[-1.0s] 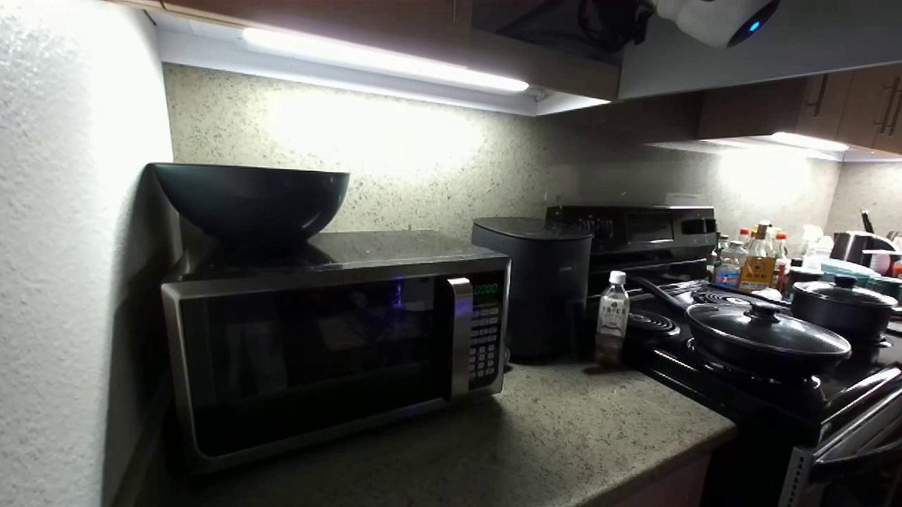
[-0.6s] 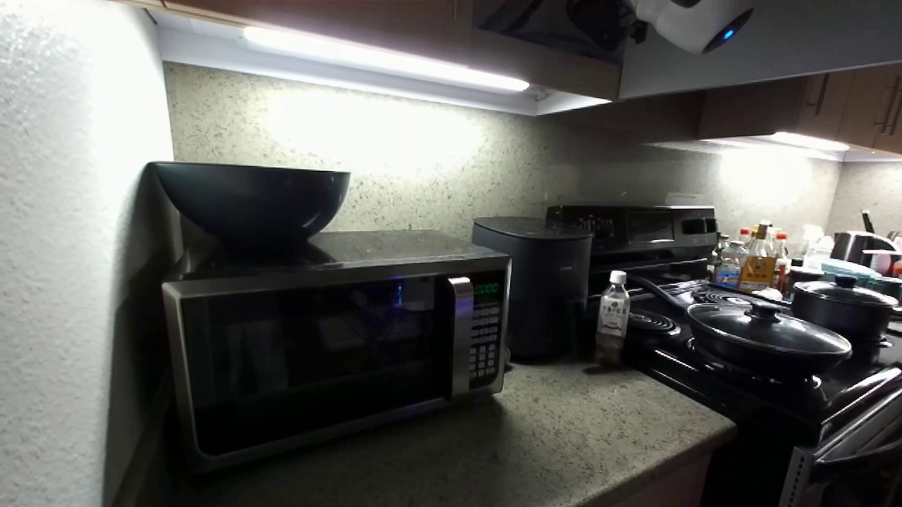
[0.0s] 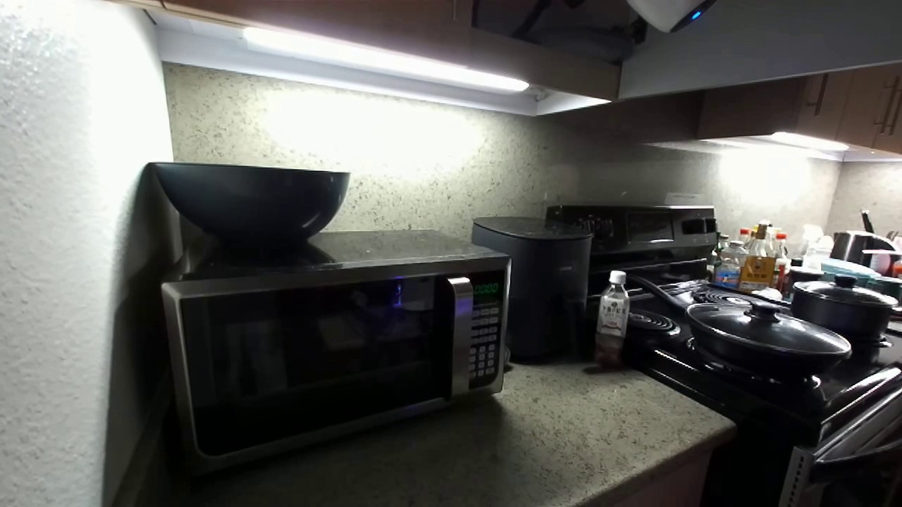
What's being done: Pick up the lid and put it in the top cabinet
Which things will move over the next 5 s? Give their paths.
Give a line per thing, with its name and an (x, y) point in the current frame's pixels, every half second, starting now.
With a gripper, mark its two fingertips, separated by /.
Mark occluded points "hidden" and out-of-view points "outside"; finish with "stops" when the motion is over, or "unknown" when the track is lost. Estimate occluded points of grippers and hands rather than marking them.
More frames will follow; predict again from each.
robot gripper: (552, 11)/(581, 14) (535, 17)/(566, 20) (521, 24)/(555, 28) outside outside outside (571, 20)/(603, 24) (567, 24)/(598, 29) (564, 25)/(595, 31) (564, 24)/(595, 30) outside

